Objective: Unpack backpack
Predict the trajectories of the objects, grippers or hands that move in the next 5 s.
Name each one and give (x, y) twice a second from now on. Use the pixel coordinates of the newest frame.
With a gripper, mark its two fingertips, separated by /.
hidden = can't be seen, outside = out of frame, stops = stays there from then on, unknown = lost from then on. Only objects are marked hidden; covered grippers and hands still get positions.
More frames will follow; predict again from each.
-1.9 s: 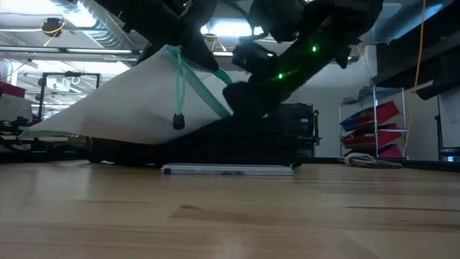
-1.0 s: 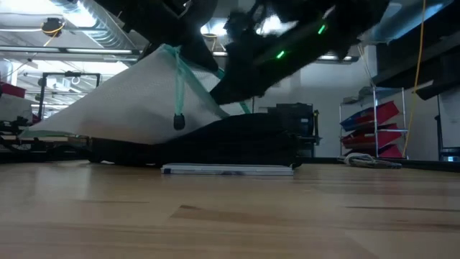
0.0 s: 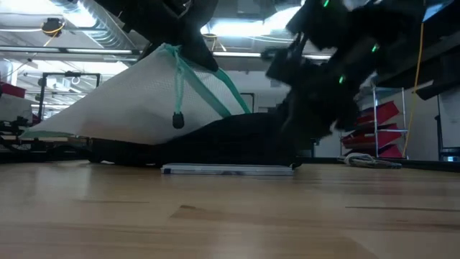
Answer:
flat silver case: (227, 169) (226, 169) (225, 169) (221, 171) (217, 171) (220, 168) (233, 161) (246, 158) (261, 143) (307, 165) (318, 172)
robot's right gripper: (263, 152)/(259, 149) (257, 166)/(256, 156) (259, 175)/(258, 171) (270, 180)/(265, 173) (268, 178)/(266, 170) (271, 178)/(269, 172) (286, 154)/(281, 154) (308, 148)/(298, 148) (318, 126)/(307, 126) (327, 46)/(316, 56) (325, 66)/(316, 73)

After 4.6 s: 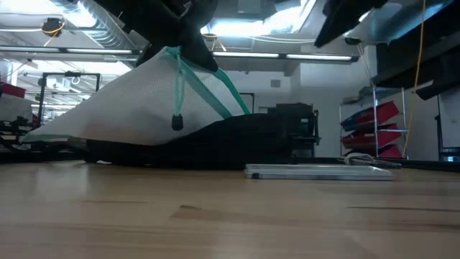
flat silver case: (318, 172) (318, 172) (317, 173) (311, 174) (315, 174) (315, 174) (315, 174) (308, 138) (302, 102) (290, 76) (283, 89)
robot's right gripper: (328, 30)/(317, 43) (319, 86)/(312, 89) (307, 168)/(307, 168) (302, 167)/(302, 167) (306, 143)/(302, 144) (313, 158)/(300, 155) (317, 182)/(301, 173) (314, 181)/(303, 175) (311, 133)/(301, 137) (279, 49)/(270, 60) (281, 84)/(278, 87)

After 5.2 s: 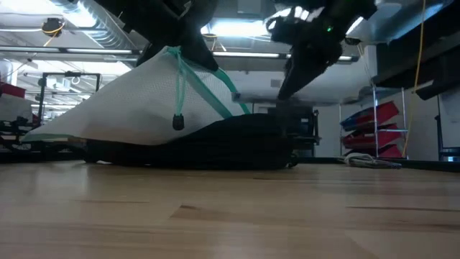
flat silver case: (285, 101) (242, 101) (207, 103) (194, 112) (195, 114) (195, 114) (192, 114) (182, 115) (157, 112) (149, 122) (149, 124)
robot's right gripper: (280, 95)/(278, 98) (239, 106)/(240, 107) (200, 94)/(204, 98) (186, 92)/(191, 99) (220, 84)/(218, 84) (253, 107)/(245, 85) (237, 113)/(236, 95) (223, 109)/(224, 98) (213, 102)/(214, 101) (210, 111)/(211, 99) (234, 108)/(233, 99)

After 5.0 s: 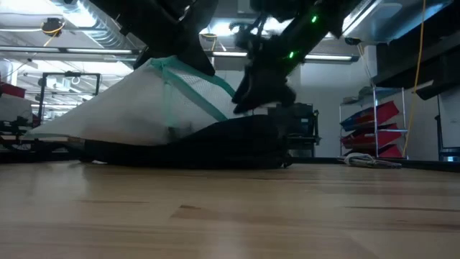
robot's right gripper: (234, 108)/(233, 99) (218, 76)/(222, 93) (165, 99)/(178, 112) (164, 96)/(169, 102) (164, 94)/(164, 95) (158, 89)/(167, 99) (146, 97)/(157, 106) (159, 121)/(160, 121) (193, 108)/(193, 108) (215, 90)/(215, 90) (213, 90)/(213, 90)

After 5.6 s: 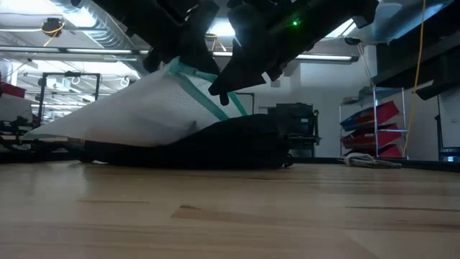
white mesh pouch with green zipper: (149, 111) (152, 111) (149, 110) (148, 110) (147, 110) (147, 110) (147, 110) (146, 108) (144, 103) (145, 100) (148, 98)
robot's left gripper: (215, 75)/(219, 74) (218, 29)/(239, 15) (178, 26)/(188, 22) (158, 21)/(162, 39) (181, 27)/(192, 71) (176, 38)/(183, 80) (174, 63)/(176, 78) (175, 72)/(175, 72) (172, 39)/(172, 39) (164, 22)/(164, 22) (158, 7)/(158, 7)
robot's right gripper: (211, 89)/(211, 89) (209, 87)/(209, 87) (189, 61)/(189, 61) (179, 43)/(179, 43) (179, 44)/(179, 44) (179, 44)/(179, 44) (178, 44)/(178, 44) (179, 44)/(179, 44) (191, 62)/(191, 62) (213, 81)/(213, 81) (232, 105)/(232, 105)

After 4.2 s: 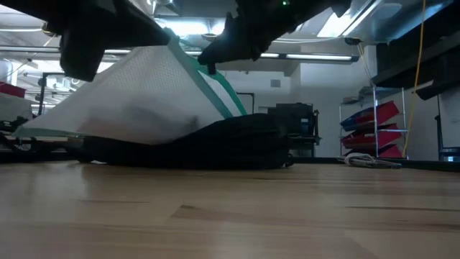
white mesh pouch with green zipper: (143, 101) (146, 99) (150, 97) (153, 94) (157, 94) (160, 94) (162, 94) (162, 94) (163, 94) (176, 85) (239, 47)
flat silver case: (146, 124) (150, 123) (155, 122) (160, 122) (164, 121) (169, 120) (171, 121) (170, 122) (170, 121) (184, 111) (247, 72)
robot's left gripper: (167, 34)/(167, 34) (160, 10)/(160, 10) (158, 7)/(158, 7) (158, 5)/(158, 5) (158, 5)/(158, 5) (158, 5)/(158, 5) (160, 6)/(160, 7) (162, 8)/(164, 10) (162, 8)/(164, 10) (164, 6)/(166, 7) outside
robot's right gripper: (199, 59)/(199, 59) (220, 93)/(220, 93) (245, 104)/(245, 104) (280, 110)/(280, 110) (291, 107)/(291, 107) (297, 100)/(297, 100) (291, 99)/(293, 98) (274, 71)/(267, 69) (236, 95)/(236, 91) (229, 76)/(229, 76) (275, 14)/(275, 14)

